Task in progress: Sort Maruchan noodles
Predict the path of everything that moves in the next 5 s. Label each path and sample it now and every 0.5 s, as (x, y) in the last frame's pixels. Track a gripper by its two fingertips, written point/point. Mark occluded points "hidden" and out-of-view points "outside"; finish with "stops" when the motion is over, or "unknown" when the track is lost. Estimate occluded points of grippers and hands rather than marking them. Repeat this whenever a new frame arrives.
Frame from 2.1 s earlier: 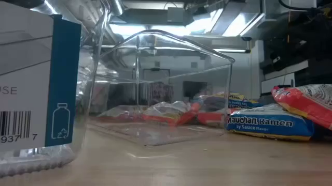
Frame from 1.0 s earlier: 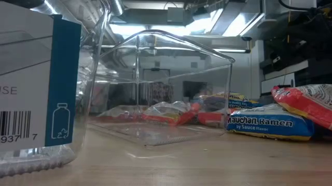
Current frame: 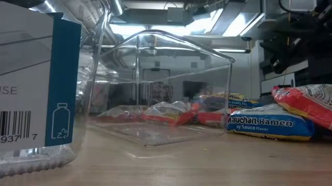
blue ramen packet: (228, 102) (228, 102) (228, 102) (228, 102) (228, 102) (228, 102) (228, 102) (228, 103) (226, 101) (222, 98) (224, 104)
left gripper: (64, 13)/(61, 18) (65, 11)/(62, 15) (68, 8)/(65, 12) (70, 5)/(66, 9) outside outside outside outside outside outside outside
right gripper: (260, 44)/(272, 52) (258, 34)/(270, 25) (258, 28)/(270, 12) (256, 32)/(263, 22) (257, 29)/(264, 33) (260, 64)/(269, 66) (238, 71)/(247, 79) (228, 90)/(239, 96) (225, 93)/(234, 96) (222, 89)/(228, 90) (217, 75)/(224, 76)

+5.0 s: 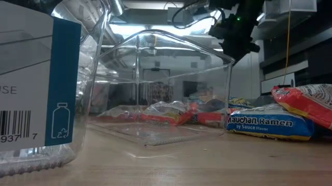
blue ramen packet: (224, 105) (224, 105) (224, 105) (223, 106) (220, 102) (226, 90) (238, 74) (244, 77) (248, 85) (251, 94) (248, 102)
right gripper: (217, 74)/(224, 75) (209, 73)/(214, 75) (209, 101)/(220, 102) (212, 106)/(224, 107) (216, 103)/(223, 103) (222, 86)/(227, 87) (230, 64)/(235, 66) (235, 67)/(239, 69) (239, 76)/(244, 78) (241, 86)/(246, 87) (235, 94)/(240, 95)

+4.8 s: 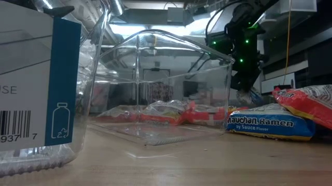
blue ramen packet: (250, 99) (244, 107) (244, 107) (243, 110) (243, 110) (243, 111) hidden hidden hidden hidden hidden
orange chicken ramen packet: (309, 105) (309, 105) (309, 105) (309, 105) (309, 105) (309, 105) (309, 105) (309, 105) (309, 105) (310, 113) (279, 94)
right gripper: (240, 92)/(245, 93) (227, 96)/(232, 98) (227, 97)/(232, 100) (237, 107)/(245, 103) (238, 103)/(247, 97) (242, 102)/(249, 98) (248, 74)/(253, 78) (274, 92)/(286, 95) (282, 103)/(299, 105) (281, 106)/(293, 109) (256, 78)/(263, 80)

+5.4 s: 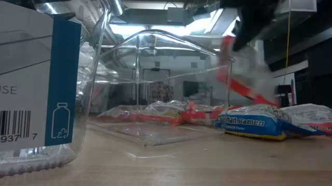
orange chicken ramen packet: (247, 73) (208, 54) (169, 34) (149, 34) (140, 64) (136, 76) (141, 82) (145, 87) (149, 92) (152, 100) (153, 102)
right gripper: (232, 49)/(236, 51) (202, 29)/(206, 32) (172, 9)/(175, 12) (155, 7)/(158, 10) (147, 33)/(150, 38) (145, 50)/(174, 57) (149, 49)/(170, 55) (153, 48)/(165, 52) (157, 48)/(160, 50) (173, 63)/(178, 67) (160, 59)/(164, 62)

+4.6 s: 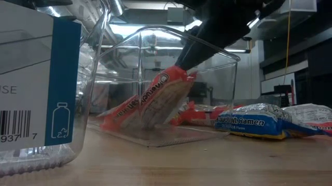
orange chicken ramen packet: (153, 102) (153, 102) (162, 111) (163, 112) (169, 118) stops
clear plastic bin: (161, 89) (161, 89) (161, 89) (161, 89) (172, 87) stops
left gripper: (77, 17)/(74, 20) (77, 17)/(74, 20) (78, 18)/(75, 21) (78, 18)/(75, 21) (78, 20)/(75, 22) (78, 20)/(75, 23) (78, 22)/(75, 24) (78, 25)/(75, 27) (78, 29)/(75, 31) stops
right gripper: (174, 66)/(180, 70) (156, 57)/(160, 60) (158, 86)/(162, 89) (151, 78)/(158, 81) (158, 105)/(166, 106) (166, 74)/(170, 75) (177, 76)/(183, 77) (191, 105)/(202, 105) (192, 109)/(205, 109) (193, 110)/(204, 110) (190, 97)/(195, 98)

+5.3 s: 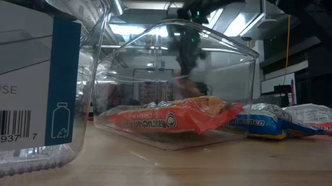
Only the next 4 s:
red ramen packet: (188, 93) (139, 26) (98, 26) (60, 42) (44, 69) (39, 107) (36, 127) stops
right gripper: (183, 79)/(187, 79) outside outside (44, 28)/(52, 31) (37, 46)/(49, 48) (40, 41)/(61, 44) (85, 47)/(101, 49) (154, 66)/(161, 67) (185, 93)/(195, 94)

